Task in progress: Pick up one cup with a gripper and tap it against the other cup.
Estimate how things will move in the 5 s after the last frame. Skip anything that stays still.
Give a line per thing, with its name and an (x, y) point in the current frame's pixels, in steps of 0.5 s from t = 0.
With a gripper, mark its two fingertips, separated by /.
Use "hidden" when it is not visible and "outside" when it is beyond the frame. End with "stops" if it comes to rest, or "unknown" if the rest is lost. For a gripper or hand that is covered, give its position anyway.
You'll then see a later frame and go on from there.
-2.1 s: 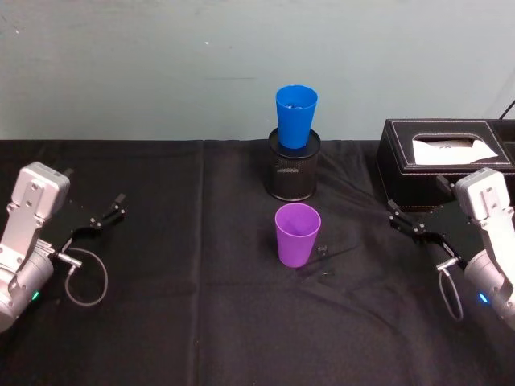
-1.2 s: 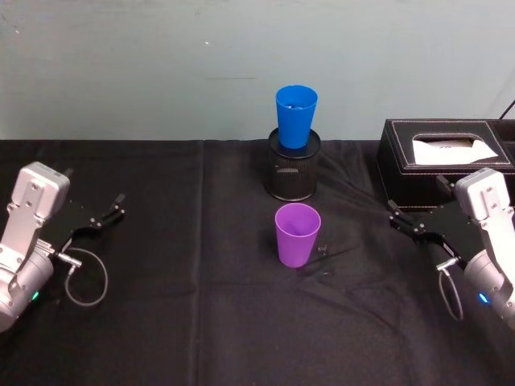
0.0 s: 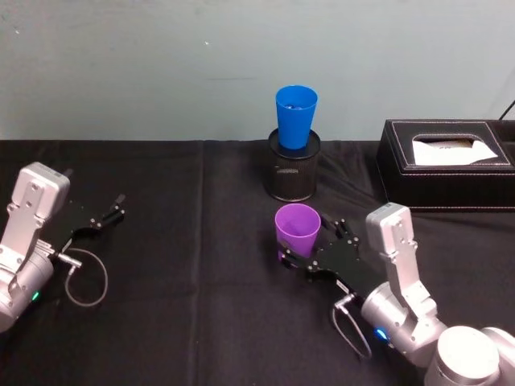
purple plastic cup: (297, 234) (298, 231) (303, 223) (320, 193) stops
robot's right gripper: (281, 242)/(322, 218) (271, 232)/(308, 212) (279, 217)/(310, 201) (295, 188)/(328, 171) stops

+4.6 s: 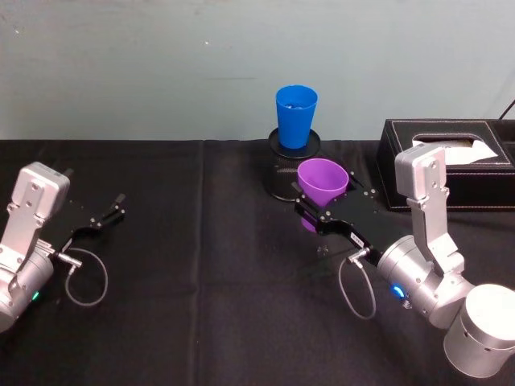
purple plastic cup: (321, 193) (321, 193) (321, 193) (321, 193) (320, 192) (319, 191) (315, 179) (307, 153) (305, 143) stops
robot's right gripper: (295, 187)/(328, 171) (295, 187)/(328, 171) (295, 187)/(328, 171) (295, 187)/(328, 171) (295, 187)/(328, 171) (295, 187)/(328, 171) (291, 173)/(324, 158) (283, 145)/(314, 133) (282, 135)/(313, 124) stops

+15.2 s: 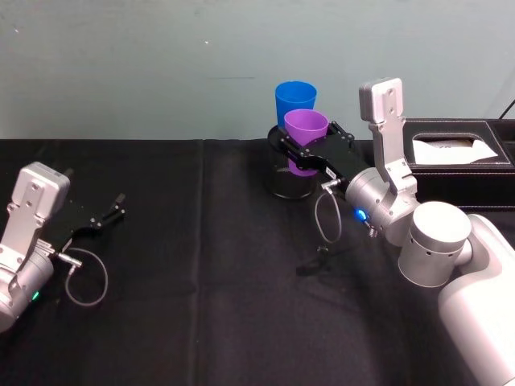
purple plastic cup: (305, 142) (305, 142) (305, 142) (305, 142) (306, 144) (303, 170) (301, 201) (300, 231) (301, 233) stops
robot's right gripper: (282, 132)/(313, 121) (282, 132)/(313, 121) (282, 132)/(313, 121) (282, 132)/(313, 121) (283, 133)/(314, 122) (280, 164)/(312, 150) (276, 205)/(308, 190) (276, 226)/(308, 210) (279, 228)/(310, 213) (274, 224)/(319, 203) (313, 182)/(364, 167)

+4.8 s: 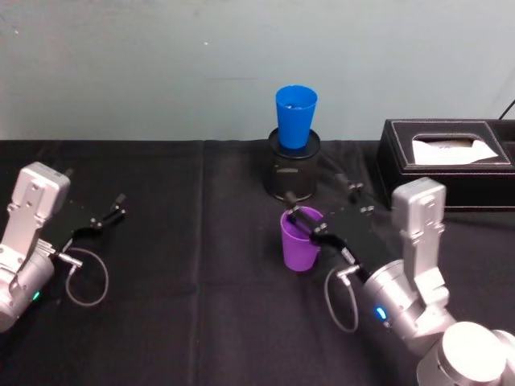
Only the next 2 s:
robot's right gripper: (289, 196)/(337, 178) (349, 179)/(399, 166) (355, 183)/(403, 169) stops

